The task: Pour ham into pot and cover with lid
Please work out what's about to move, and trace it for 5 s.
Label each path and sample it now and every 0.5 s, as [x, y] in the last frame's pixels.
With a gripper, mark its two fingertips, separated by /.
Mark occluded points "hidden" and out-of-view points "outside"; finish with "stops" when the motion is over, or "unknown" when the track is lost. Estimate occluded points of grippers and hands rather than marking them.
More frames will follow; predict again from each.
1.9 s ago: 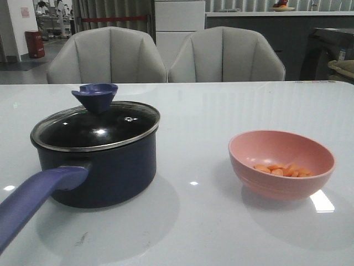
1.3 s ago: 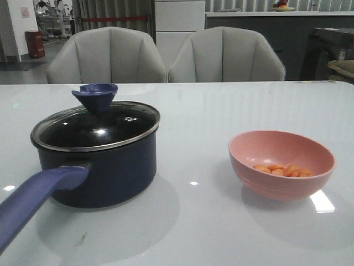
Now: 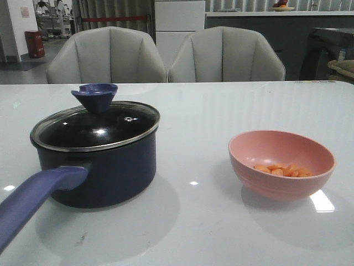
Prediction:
glass lid with blue knob: [95, 121] [95, 121] [95, 121] [95, 121] [95, 121] [95, 121] [95, 121] [97, 120] [105, 100] [45, 73] hidden
robot's left gripper: outside outside outside [37, 27]/[89, 18] [78, 61]/[127, 57] [88, 93]/[136, 91] [95, 101]/[132, 99] [97, 99]/[127, 98] [111, 68]/[140, 65] [29, 49]/[60, 47] outside

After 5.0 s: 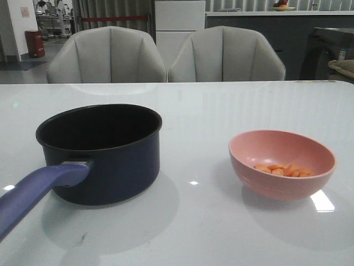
pink bowl: [282, 165] [282, 165] [282, 165] [282, 165] [282, 165] [282, 165] [282, 165] [282, 165] [283, 165] [283, 165] [241, 133]
orange ham slices: [284, 172] [284, 172] [284, 172] [284, 172] [284, 172] [284, 172] [284, 172] [284, 172] [284, 172] [285, 172] [242, 146]
robot's right gripper: outside outside outside outside outside outside outside outside [353, 103]/outside [315, 154]/[344, 158] [312, 157]/[323, 158]

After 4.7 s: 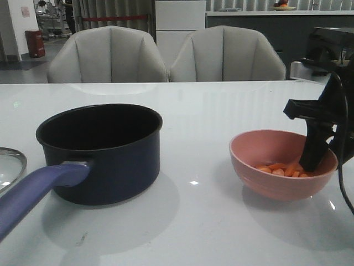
pink bowl: [284, 165] [218, 116] [152, 67] [107, 32] [95, 8] [80, 18] [88, 14] [130, 14] [237, 50] [289, 106] [299, 151]
orange ham slices: [285, 172] [220, 132] [155, 93] [113, 64] [102, 38] [91, 100] hidden hidden hidden hidden hidden
robot's right gripper: [314, 168]/[335, 171] [302, 126]/[313, 127] [191, 61]/[202, 61] [136, 21]/[147, 19] outside outside outside outside [262, 39]/[272, 39] [330, 111]/[343, 111] [332, 150]/[349, 149]

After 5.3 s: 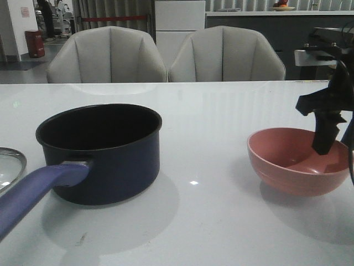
glass lid with blue knob: [0, 165] [0, 165] [0, 165] [0, 165] [0, 165] [0, 165] [0, 165] [0, 165] [0, 165] [0, 165] [0, 155]
robot's right gripper: [329, 151]/outside [347, 47]/outside outside outside outside stops

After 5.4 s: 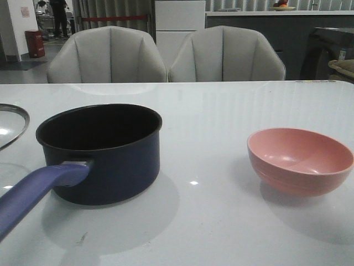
glass lid with blue knob: [0, 125] [44, 88] [74, 89] [83, 102] [90, 106] [93, 111] [97, 119] stops
robot's left gripper: outside [29, 51]/[55, 48] [75, 54]/[101, 51] [77, 71]/[102, 68] [86, 79]/[111, 75] [91, 84]/[117, 79] [91, 92]/[125, 86] [74, 33]/[111, 25] outside outside outside

